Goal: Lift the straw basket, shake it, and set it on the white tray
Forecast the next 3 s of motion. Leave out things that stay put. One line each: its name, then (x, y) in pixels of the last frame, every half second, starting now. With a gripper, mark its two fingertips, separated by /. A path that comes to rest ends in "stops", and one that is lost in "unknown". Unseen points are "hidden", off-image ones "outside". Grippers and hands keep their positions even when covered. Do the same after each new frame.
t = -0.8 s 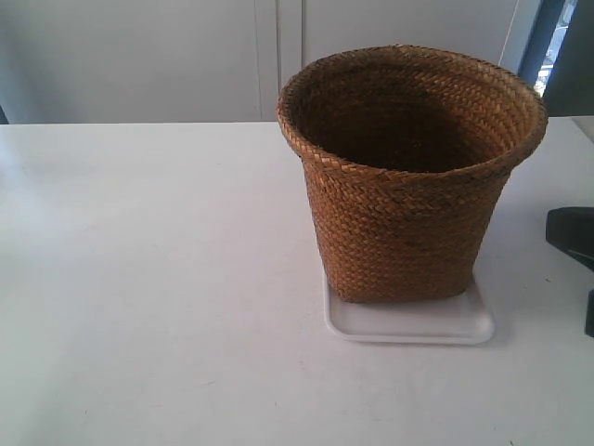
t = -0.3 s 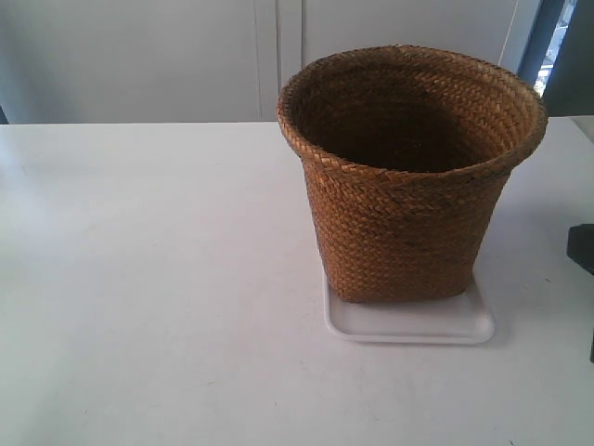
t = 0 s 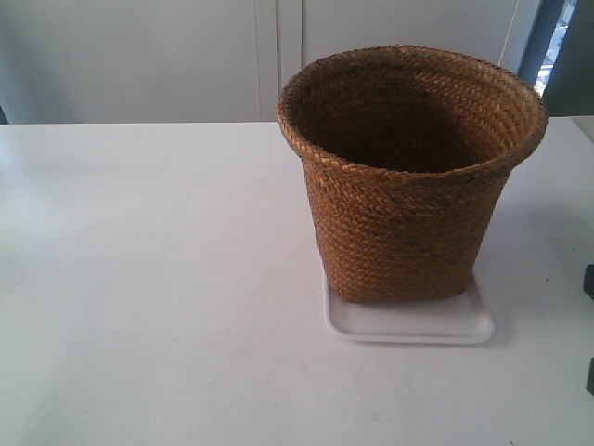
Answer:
robot's right gripper: (592, 283)/(592, 283) outside outside outside outside stops

